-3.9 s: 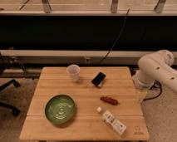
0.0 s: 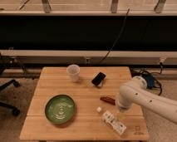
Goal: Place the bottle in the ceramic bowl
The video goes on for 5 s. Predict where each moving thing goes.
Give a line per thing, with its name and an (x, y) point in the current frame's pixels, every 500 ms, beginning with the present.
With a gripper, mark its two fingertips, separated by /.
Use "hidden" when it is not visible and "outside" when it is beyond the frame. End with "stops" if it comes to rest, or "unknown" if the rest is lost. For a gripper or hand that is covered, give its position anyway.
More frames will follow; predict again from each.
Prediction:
robot's right gripper: (115, 121)/(114, 101) (114, 123)/(113, 103) (112, 123)/(112, 104) (114, 126)/(113, 105) (114, 130)/(113, 109) (114, 133)/(114, 111) (114, 135)/(114, 113) (112, 136)/(113, 115) (111, 137)/(111, 115) (111, 130)/(111, 119) (111, 128)/(111, 121)

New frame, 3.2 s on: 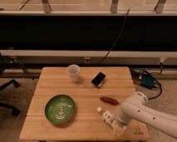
clear plastic bottle with white label: (112, 121) (112, 121) (112, 121) (112, 121) (112, 121) (112, 121) (112, 121) (112, 120) (106, 117) (101, 115) (96, 112)
robot's right gripper: (114, 136)/(114, 114) (112, 136)/(112, 115) (110, 135)/(111, 117) (111, 130)/(111, 119) (112, 125)/(112, 121) (112, 125)/(112, 121) (112, 124)/(112, 121) (112, 123)/(112, 119) (112, 121)/(112, 118) (110, 118)/(110, 114) (105, 114)/(104, 110)

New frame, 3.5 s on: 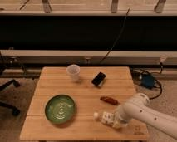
clear plastic bottle with white label: (112, 120) (106, 117) (101, 115) (96, 112) (90, 110) (85, 107) (80, 105) (74, 102) (69, 100) (64, 98) (63, 98)
robot's right gripper: (112, 123)/(112, 119) (112, 121)/(112, 118) (110, 118)/(110, 114) (105, 114)/(104, 110) (96, 105)/(96, 101) (88, 99)/(87, 96) (81, 99)/(80, 95) (73, 98)/(73, 95) (72, 99)/(71, 95) (67, 101)/(66, 97) (64, 102)/(63, 98)

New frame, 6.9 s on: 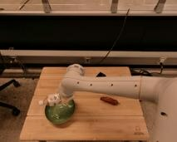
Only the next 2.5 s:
clear plastic bottle with white label: (58, 99) (58, 99) (58, 99) (58, 102) (58, 106) (58, 109)
robot's right gripper: (60, 101)/(59, 98) (61, 104)/(58, 95) (61, 104)/(57, 94) (62, 112)/(55, 95) (63, 114)/(55, 97) (64, 111)/(57, 92)

